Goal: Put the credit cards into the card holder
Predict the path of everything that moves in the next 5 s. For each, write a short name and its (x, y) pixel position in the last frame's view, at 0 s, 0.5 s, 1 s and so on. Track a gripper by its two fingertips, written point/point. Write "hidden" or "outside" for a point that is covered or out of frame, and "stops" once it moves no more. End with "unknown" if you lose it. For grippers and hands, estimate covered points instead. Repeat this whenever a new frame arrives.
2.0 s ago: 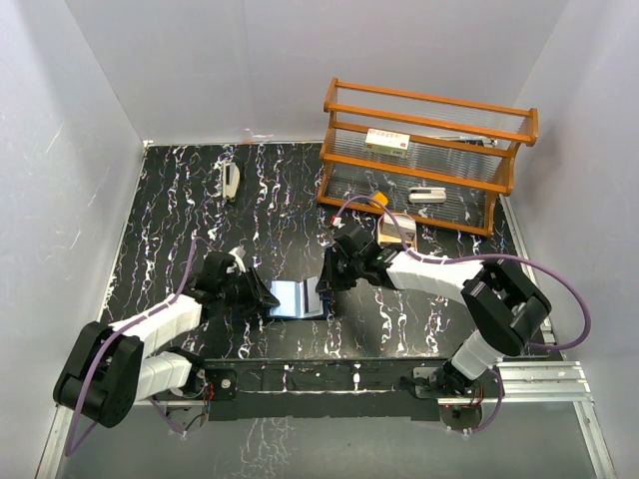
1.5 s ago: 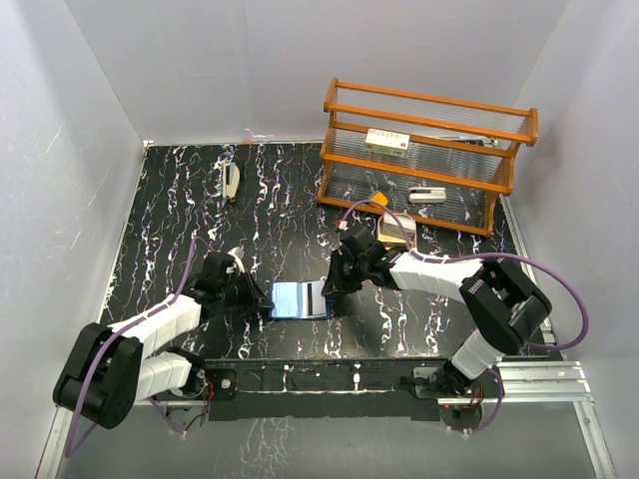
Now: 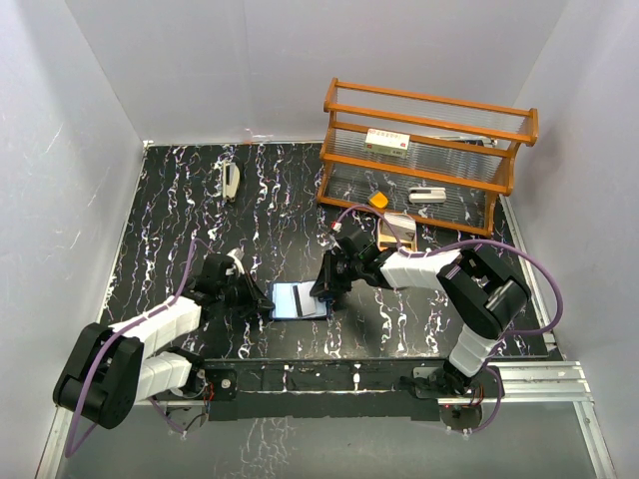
silver card with black stripe: (305, 298) (302, 299) (299, 299) (296, 299) (292, 301) (290, 303) stops
robot's right gripper: (311, 293)/(313, 293) (312, 293)/(314, 294) (305, 296)/(310, 298) (300, 294)/(305, 296) (297, 298)/(301, 299) (302, 289)/(313, 290) (334, 241)/(347, 237) (380, 231)/(393, 221) (394, 232)/(405, 218) (396, 232)/(404, 218) (398, 228)/(407, 214)

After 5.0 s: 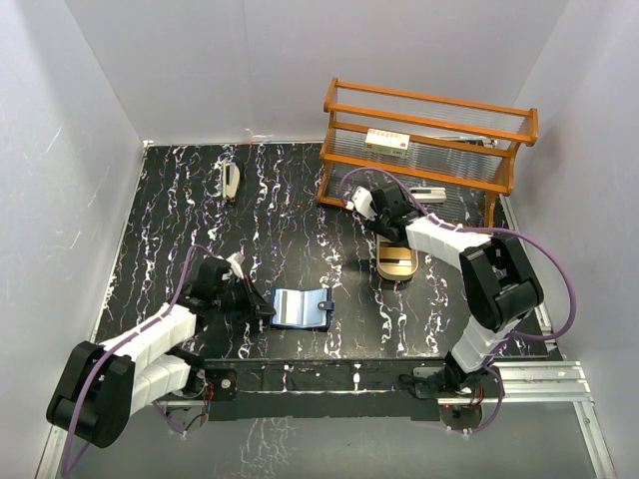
silver VIP card: hidden hidden hidden hidden hidden hidden (317, 240) (300, 270) (295, 271) (292, 280) (285, 300)
robot's left gripper: (273, 311)/(274, 311) (273, 312)/(274, 311) (273, 312)/(274, 311) (273, 311)/(274, 311) (272, 313)/(275, 311) (266, 307)/(277, 300) (270, 280)/(282, 273) (282, 262)/(287, 256) (284, 269)/(288, 261) (287, 268)/(288, 267) (279, 289)/(280, 289)
robot's right gripper: (398, 228)/(407, 214) (399, 227)/(405, 218) (401, 225)/(403, 220) (404, 223)/(405, 220) (399, 219)/(400, 218) (359, 214)/(361, 212) (323, 241)/(324, 240) (307, 272)/(308, 272) (303, 272)/(304, 272) (301, 277)/(304, 278) (312, 294)/(320, 296)

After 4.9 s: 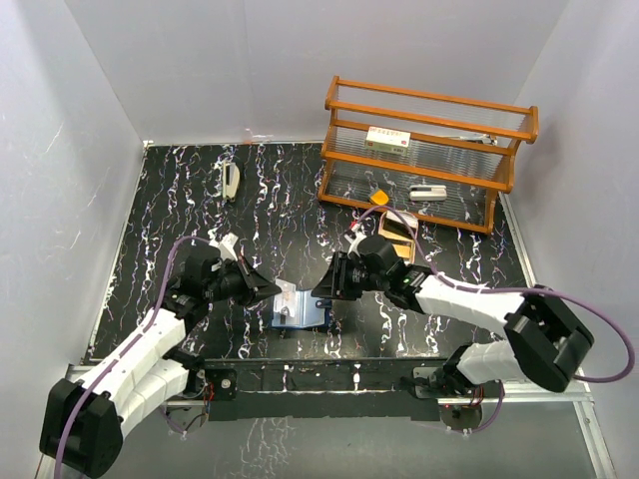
silver VIP card: (285, 298) (286, 308) (294, 307) (296, 309) (296, 309) (302, 310) (306, 310) stops
robot's left gripper: (279, 289)/(280, 288) (280, 298)/(281, 297) (290, 296)/(291, 296) (293, 301)/(294, 300) (291, 304)/(292, 303) (298, 300)/(299, 299) (302, 301)/(303, 300) (299, 298)/(300, 298) (301, 301)/(306, 298) (298, 301)/(305, 297) (304, 305)/(310, 302)
robot's right gripper: (312, 293)/(319, 295) (314, 301)/(321, 300) (320, 302)/(324, 301) (320, 302)/(324, 302) (321, 302)/(326, 301) (323, 302)/(327, 302) (330, 306)/(334, 306) (332, 307)/(336, 307) (333, 308)/(337, 308) (334, 308)/(339, 309) (329, 306)/(333, 306)

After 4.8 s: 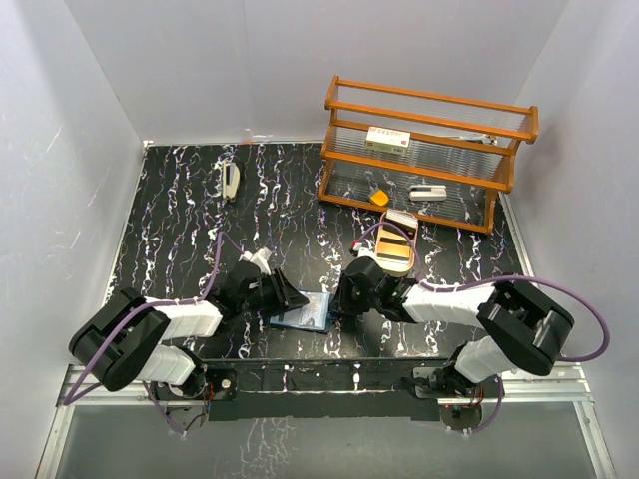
robot's left gripper: (301, 303)/(308, 300) (305, 300)/(312, 297) (284, 293)/(296, 287) (270, 300)/(282, 291) (264, 301)/(275, 290) (269, 300)/(278, 289) (271, 302)/(281, 292) (275, 301)/(283, 292) (280, 299)/(283, 294) (283, 299)/(284, 298) (289, 302)/(290, 299)
robot's right gripper: (330, 307)/(334, 307) (332, 302)/(336, 302) (327, 298)/(338, 298) (299, 300)/(306, 301) (293, 304)/(298, 304) stops

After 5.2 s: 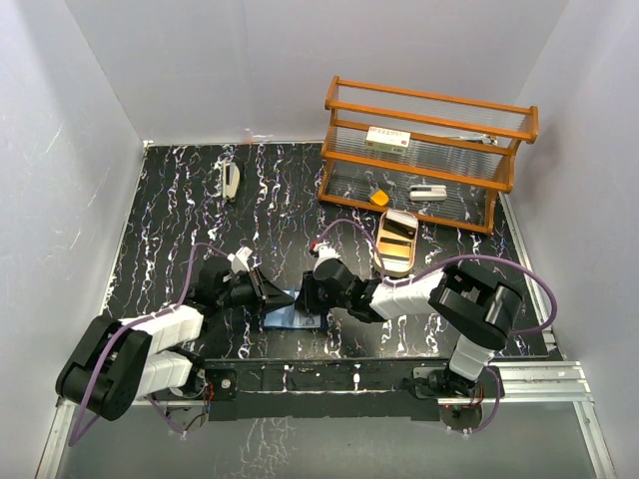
robot's left gripper: (292, 301)/(294, 299) (294, 301)/(295, 300) (292, 303)/(293, 303) (290, 305)/(291, 304) (286, 303)/(287, 302) (274, 287)/(282, 282) (271, 296)/(289, 289) (266, 289)/(292, 282) (261, 291)/(288, 283) stops
robot's right gripper: (294, 305)/(298, 305) (295, 304)/(301, 303) (302, 303)/(312, 301) (313, 294)/(325, 292) (304, 296)/(317, 294) (304, 272)/(319, 267) (358, 230)/(374, 222) (395, 224)/(411, 212) (395, 230)/(409, 217) (400, 227)/(411, 216) (402, 226)/(412, 216)

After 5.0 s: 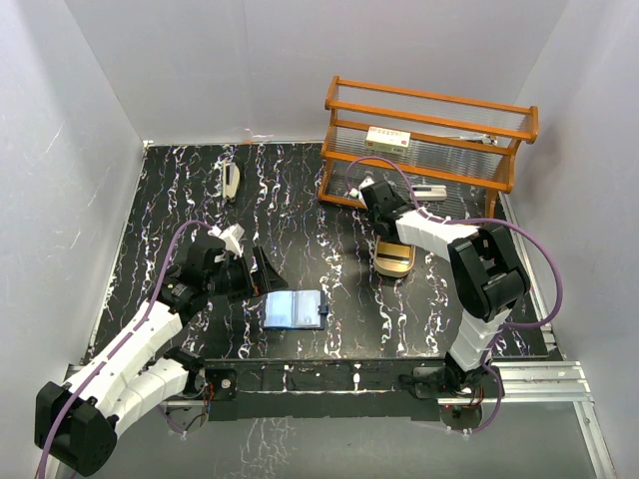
robot's left gripper: (260, 292)/(287, 284) (261, 292)/(287, 284) (261, 293)/(288, 285) (262, 294)/(289, 286) (262, 295)/(288, 286) (261, 303)/(288, 294) (264, 303)/(285, 294) stops
robot's right gripper: (402, 226)/(412, 216) (402, 225)/(410, 218) (403, 225)/(408, 220) (403, 224)/(407, 220) (405, 224)/(409, 221) (401, 228)/(403, 227) (401, 230)/(403, 228) (398, 233)/(400, 232) (402, 238)/(404, 236) (403, 237)/(407, 234) (404, 234)/(408, 232)

